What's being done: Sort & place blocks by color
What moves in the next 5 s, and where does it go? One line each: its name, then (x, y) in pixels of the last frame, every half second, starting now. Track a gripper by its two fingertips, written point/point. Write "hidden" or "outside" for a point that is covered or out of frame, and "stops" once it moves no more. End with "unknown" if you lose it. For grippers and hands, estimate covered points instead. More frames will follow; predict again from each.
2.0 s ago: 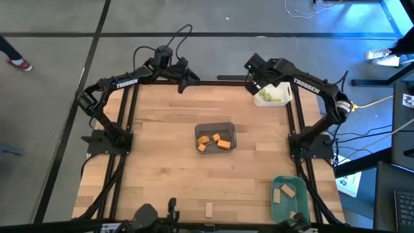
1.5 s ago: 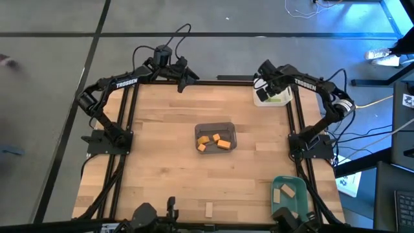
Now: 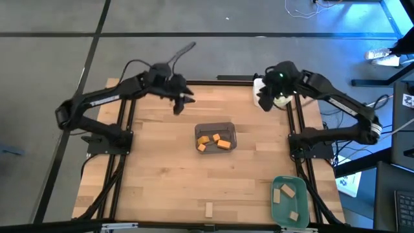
robot's left gripper: (195, 94)/(196, 100) (187, 133)/(187, 139) (184, 150)/(184, 157) (184, 151)/(185, 158) (182, 156)/(183, 163) (187, 161)/(186, 170) (194, 159)/(192, 167) (193, 161)/(188, 169) (191, 161)/(187, 168) (181, 156)/(177, 163) (167, 140)/(165, 149)
robot's right gripper: (256, 95)/(259, 91) (254, 129)/(252, 124) (253, 148)/(251, 142) (243, 161)/(241, 157) (234, 167)/(231, 162) (237, 166)/(233, 159) (237, 160)/(234, 153) (244, 161)/(241, 154) (237, 173)/(234, 167) (227, 181)/(222, 177) (223, 191)/(217, 188)

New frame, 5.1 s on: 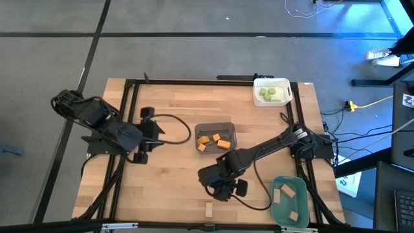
robot's right gripper: (223, 193)/(216, 190) (216, 201)/(209, 201) (210, 204)/(204, 203) (206, 204)/(200, 203) (204, 203)/(201, 202) (203, 201)/(196, 200) (214, 207)/(205, 206) (213, 207)/(205, 206) (214, 209)/(206, 208) (214, 209)/(206, 208) (214, 204)/(209, 202)

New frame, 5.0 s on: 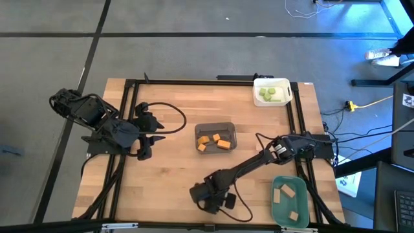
robot's left gripper: (165, 128)/(165, 137) (164, 134)/(164, 143) (163, 140)/(161, 149) (163, 140)/(160, 149) (163, 140)/(160, 148) (163, 138)/(161, 147) (163, 138)/(161, 147) (161, 133)/(160, 140) (141, 123)/(141, 123) (126, 112)/(126, 112) (119, 99)/(119, 99)
robot's right gripper: (214, 204)/(209, 202) (211, 186)/(206, 182) (224, 172)/(223, 166) (254, 184)/(256, 177) (293, 198)/(297, 194) (285, 208)/(289, 204) (288, 210)/(294, 203) (283, 200)/(283, 200) (252, 151)/(252, 151) (265, 109)/(265, 109) (297, 89)/(297, 89)

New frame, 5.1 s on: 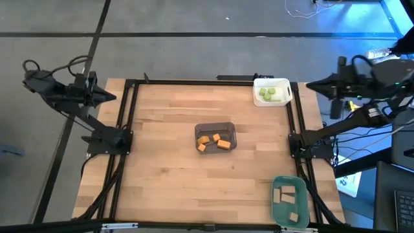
robot's left gripper: (118, 98)/(118, 98) (110, 92)/(110, 92) (109, 101)/(109, 101) (125, 116)/(125, 116) (127, 120)/(127, 120) (127, 119)/(127, 119) (128, 121)/(128, 121) (142, 132)/(142, 132) (154, 142)/(154, 142) (160, 147)/(160, 147) (162, 139)/(162, 139)
robot's right gripper: (303, 87)/(303, 87) (310, 91)/(310, 91) (293, 103)/(293, 103) (268, 118)/(268, 118) (267, 122)/(267, 122) (265, 124)/(265, 124) (261, 126)/(261, 126) (261, 127)/(261, 127) stops

